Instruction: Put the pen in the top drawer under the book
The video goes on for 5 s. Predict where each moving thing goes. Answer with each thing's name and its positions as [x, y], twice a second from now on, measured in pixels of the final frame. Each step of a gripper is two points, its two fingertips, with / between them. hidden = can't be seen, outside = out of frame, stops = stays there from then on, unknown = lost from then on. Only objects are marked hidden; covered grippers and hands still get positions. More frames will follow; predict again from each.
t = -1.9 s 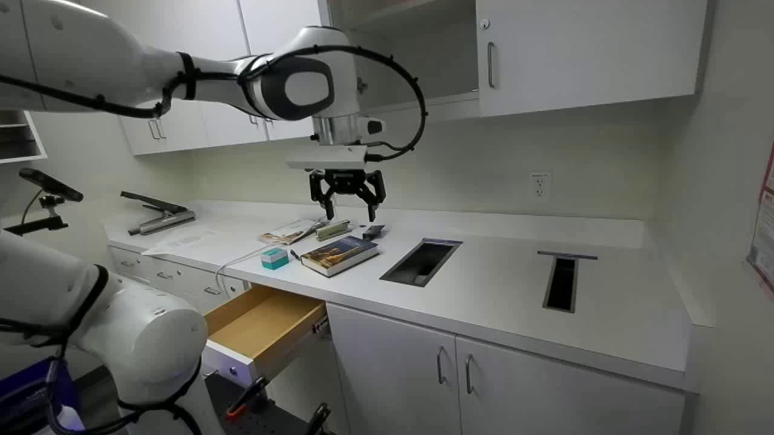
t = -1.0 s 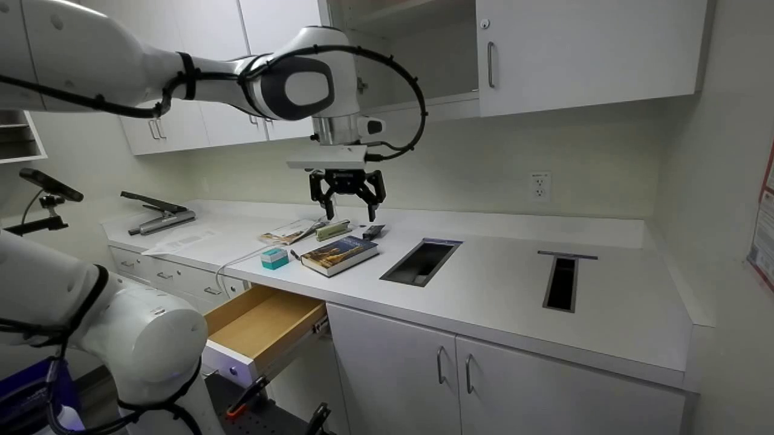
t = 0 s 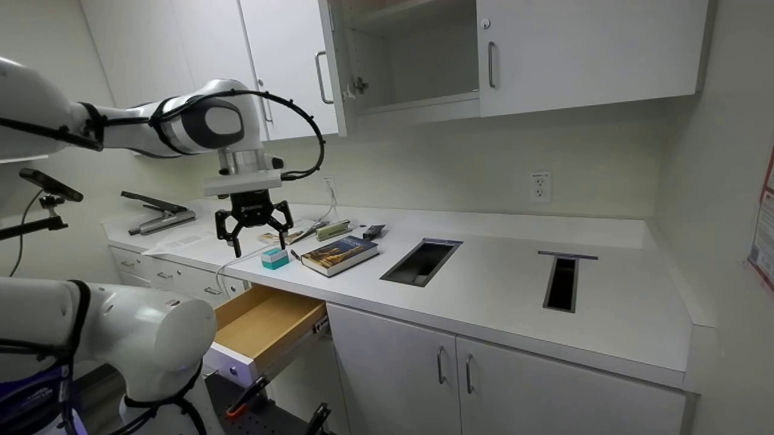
gripper: [283, 248]/[242, 256] [268, 241]/[232, 254] [273, 222]/[241, 238] [276, 192]/[252, 208] [287, 191]/[266, 205] [287, 190]/[266, 204] [293, 194]/[274, 208] [301, 210]/[283, 221] [305, 225]/[287, 236] [306, 234]/[288, 244] [309, 238]/[291, 248]

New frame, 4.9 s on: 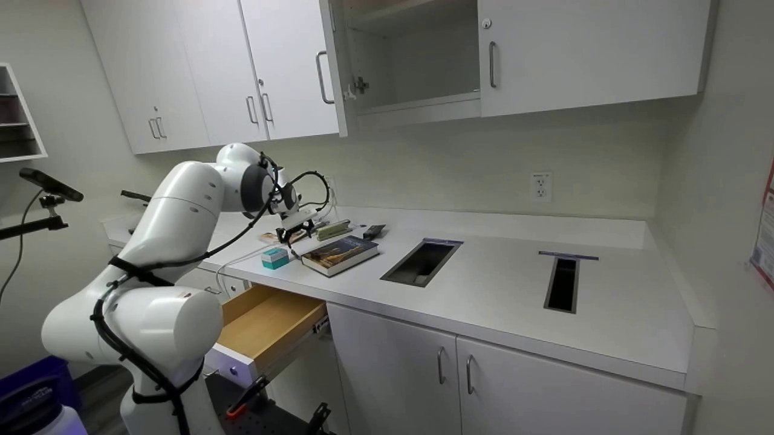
dark pen: [296, 255] [296, 255] [296, 255] [297, 251] [298, 246] [290, 237] [263, 229] [241, 241] [236, 250] [237, 265] [245, 291]
gripper: [309, 238]/[291, 247] [310, 242]/[292, 251] [311, 246]/[293, 254] [307, 250]/[299, 253] [305, 251]/[302, 253] [294, 233]/[291, 234] [263, 228]/[260, 228] [240, 245]/[237, 245] [239, 248]/[235, 248] [236, 266]/[232, 267] [251, 290]/[247, 291]

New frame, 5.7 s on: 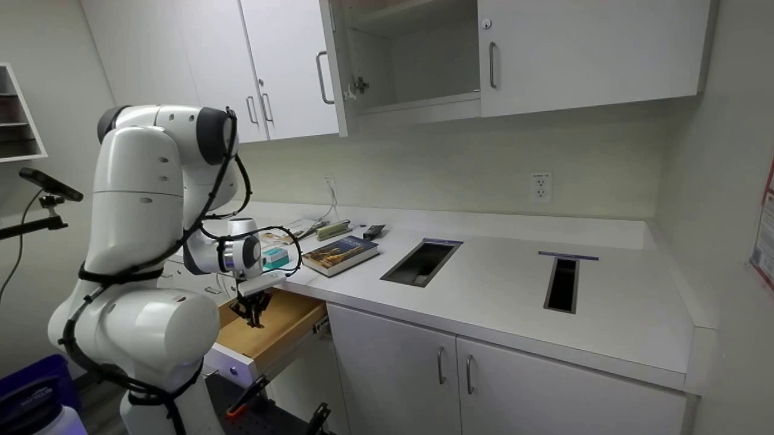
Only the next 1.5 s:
gripper: [257, 324]/[253, 325] [264, 333]/[261, 335] [259, 324]/[246, 330] [246, 297]/[220, 309]

